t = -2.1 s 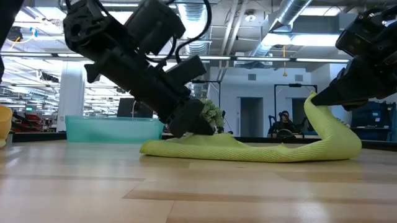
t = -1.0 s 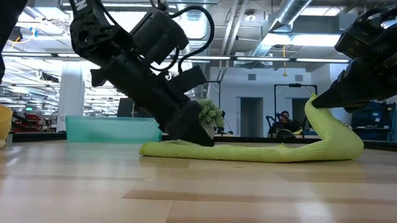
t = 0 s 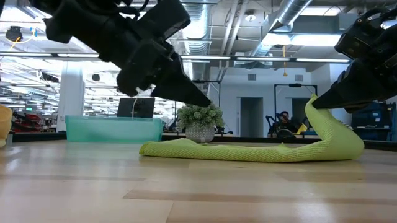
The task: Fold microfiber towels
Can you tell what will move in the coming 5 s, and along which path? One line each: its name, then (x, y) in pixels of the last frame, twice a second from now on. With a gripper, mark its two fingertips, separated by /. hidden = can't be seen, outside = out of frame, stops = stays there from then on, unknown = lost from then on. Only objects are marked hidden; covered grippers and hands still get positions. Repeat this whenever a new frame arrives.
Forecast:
green microfiber towel: (268, 147) (269, 147) (269, 147) (270, 147) (268, 148) (262, 149) (255, 150) (249, 151) (247, 152) (247, 152) (243, 150)
robot's left gripper: (210, 104)/(210, 104) (209, 111)/(211, 111) (209, 135)/(213, 137) (211, 146)/(215, 148) (213, 149)/(215, 150) (202, 133)/(203, 134) (197, 151)/(199, 152) (202, 143)/(203, 144) (214, 137)/(217, 139) (209, 145)/(210, 146) (210, 138)/(210, 138)
robot's right gripper: (314, 106)/(314, 106) (315, 108)/(315, 108) (316, 110)/(316, 111) (316, 111)/(316, 111) (316, 111)/(316, 112) (317, 134)/(316, 134) (314, 157)/(313, 157) (294, 155)/(293, 155) (298, 159)/(296, 159) stops

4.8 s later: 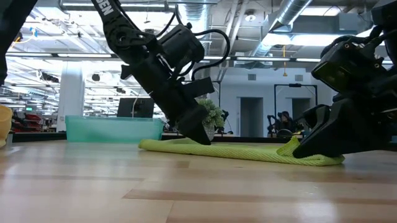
green microfiber towel: (247, 152) (238, 147) (241, 149) (245, 118) (249, 87) (228, 88) (223, 97) (239, 142) (252, 153) (252, 155) (244, 159)
robot's left gripper: (208, 145)/(208, 145) (211, 122)/(211, 122) (190, 129)/(190, 129) (173, 106)/(173, 106) outside (173, 4)/(173, 4) (188, 12)/(188, 12) (144, 148)/(144, 148) (142, 165)/(142, 165) (131, 170)/(131, 170) (81, 169)/(81, 169)
robot's right gripper: (299, 160)/(297, 160) (299, 161)/(298, 160) (310, 162)/(308, 162) (382, 81)/(379, 82) outside outside/(296, 0) (283, 32)/(283, 32) (331, 133)/(330, 132) (379, 170)/(340, 158) (376, 174)/(371, 172) outside

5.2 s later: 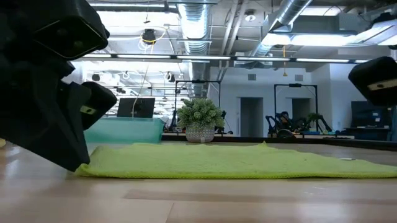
green microfiber towel: (239, 162) (239, 161) (243, 158) (253, 151) (251, 149) (250, 146) (248, 146) (246, 146) (244, 145) (239, 144) (238, 145)
robot's left gripper: (80, 171)/(80, 171) (93, 168)/(93, 168) (92, 156)/(92, 156) (129, 99)/(129, 99) (166, 130)/(166, 130) (170, 133)/(170, 133) (167, 136)/(167, 136) (168, 134)/(168, 134) (178, 125)/(178, 125) (166, 131)/(166, 131) (168, 130)/(168, 130)
robot's right gripper: outside outside/(375, 180) outside (380, 112)/(379, 112) (310, 137)/(310, 137) (317, 136)/(317, 136) (306, 135)/(306, 135) (306, 135)/(306, 135) (305, 136)/(305, 135) (300, 131)/(300, 131) (296, 141)/(296, 141)

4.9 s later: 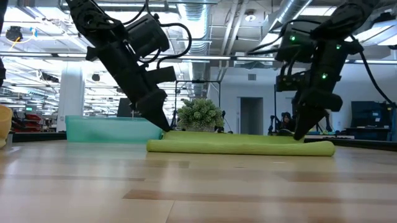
green microfiber towel: (238, 145) (235, 145) (232, 147) (230, 147) (226, 147) (228, 147) (239, 144) (243, 148) (251, 146) stops
robot's left gripper: (168, 130)/(168, 130) (168, 130)/(168, 130) (168, 131)/(168, 131) (163, 133)/(163, 133) (153, 124)/(157, 128) (164, 147)/(167, 149) (180, 125)/(181, 126) (165, 147)/(166, 149) (176, 125)/(177, 128) (165, 142)/(166, 144) (163, 136)/(164, 138)
robot's right gripper: (297, 139)/(297, 138) (295, 144)/(295, 144) (289, 142)/(289, 142) (286, 140)/(285, 139) (277, 123)/(276, 121) (276, 147)/(275, 148) (275, 125)/(275, 125) (283, 157)/(282, 156) (278, 114)/(278, 115) (305, 138)/(297, 144) (305, 115)/(294, 122)

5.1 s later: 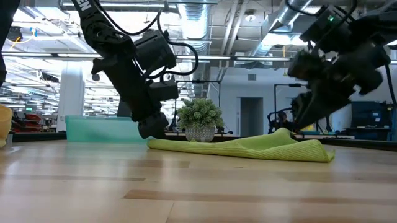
green microfiber towel: (250, 147) (250, 147) (259, 143) (268, 138) (269, 140) (265, 145) (260, 151) (264, 152) (270, 152) (276, 153) (280, 155)
robot's left gripper: (164, 137)/(165, 140) (167, 140)/(168, 142) (163, 140)/(164, 142) (166, 135)/(167, 138) (178, 146)/(178, 149) (176, 151)/(175, 154) (175, 146)/(174, 149) (173, 145)/(172, 149) (185, 134)/(183, 138) (237, 102)/(235, 101) (268, 172)/(268, 172)
robot's right gripper: (299, 126)/(292, 130) (299, 147)/(297, 149) (311, 126)/(311, 127) (327, 103)/(327, 103) (311, 95)/(311, 96) (346, 136)/(346, 137) (353, 154)/(352, 155) (326, 124)/(324, 131) (341, 153)/(340, 155) (296, 133)/(296, 134) (282, 158)/(282, 159)

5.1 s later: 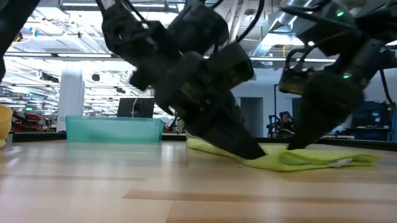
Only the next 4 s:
green microfiber towel: (280, 155) (288, 156) (284, 156) (281, 156) (278, 154) (275, 150) (273, 147) (273, 147) (279, 149)
robot's left gripper: (262, 169)/(262, 169) (246, 121)/(246, 121) (217, 149)/(217, 149) (217, 124)/(217, 124) (206, 143)/(206, 143) (223, 126)/(223, 126) (229, 144)/(229, 144) (229, 145)/(229, 145) (233, 157)/(233, 157)
robot's right gripper: (290, 155)/(290, 156) (275, 141)/(275, 142) (274, 139)/(273, 139) (251, 131)/(252, 131) (253, 146)/(254, 146) (261, 108)/(260, 109) (276, 115)/(278, 114) (294, 131)/(287, 130) (258, 130)/(260, 128)

